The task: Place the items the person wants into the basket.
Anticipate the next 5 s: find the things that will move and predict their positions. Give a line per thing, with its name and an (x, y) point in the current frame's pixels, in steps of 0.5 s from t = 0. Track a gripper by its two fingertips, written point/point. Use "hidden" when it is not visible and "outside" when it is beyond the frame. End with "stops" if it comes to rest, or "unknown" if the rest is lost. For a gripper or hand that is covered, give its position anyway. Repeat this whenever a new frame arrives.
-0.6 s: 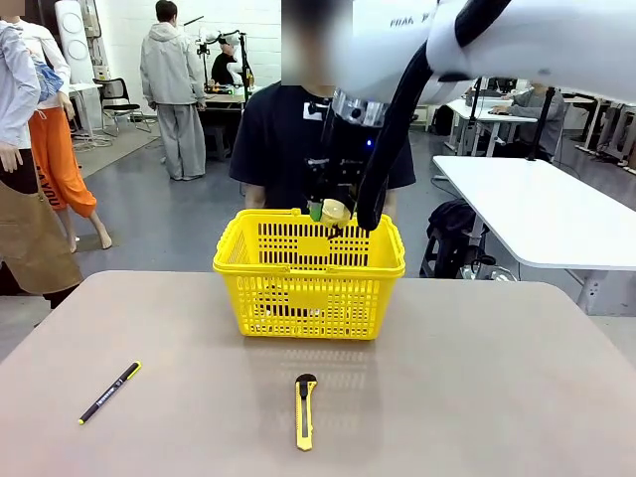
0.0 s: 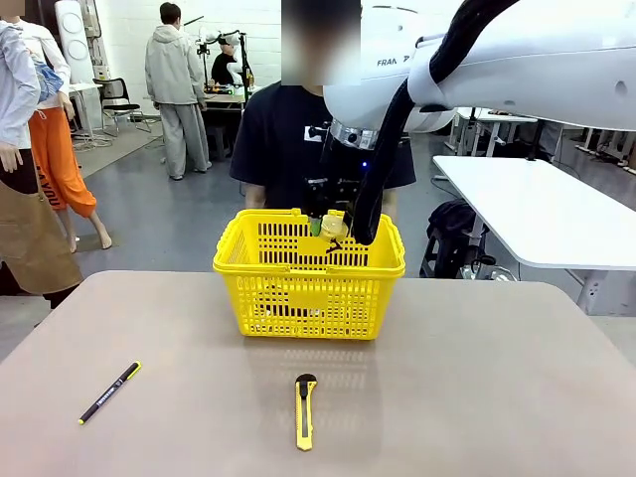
small yellow tape measure: (333, 228) (334, 228) (336, 229) (342, 240) (344, 260) (342, 283) (339, 306) stops
robot's right gripper: (343, 233)/(315, 234) (345, 233)/(317, 234) (345, 233)/(317, 235) (352, 243)/(326, 245) (355, 262)/(330, 266) (355, 261)/(324, 265) (360, 260)/(323, 265) (364, 243)/(326, 248) (461, 222)/(419, 227) (489, 285)/(456, 291) (484, 291)/(451, 297)

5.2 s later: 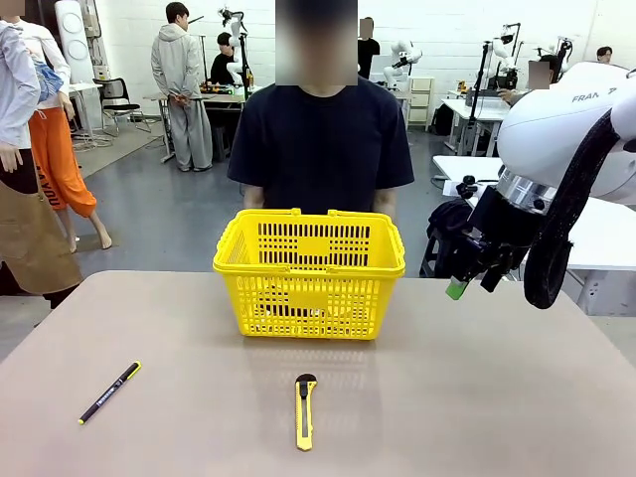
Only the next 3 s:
robot's right gripper: (484, 290)/(451, 297) (540, 259)/(525, 267) outside outside outside outside outside

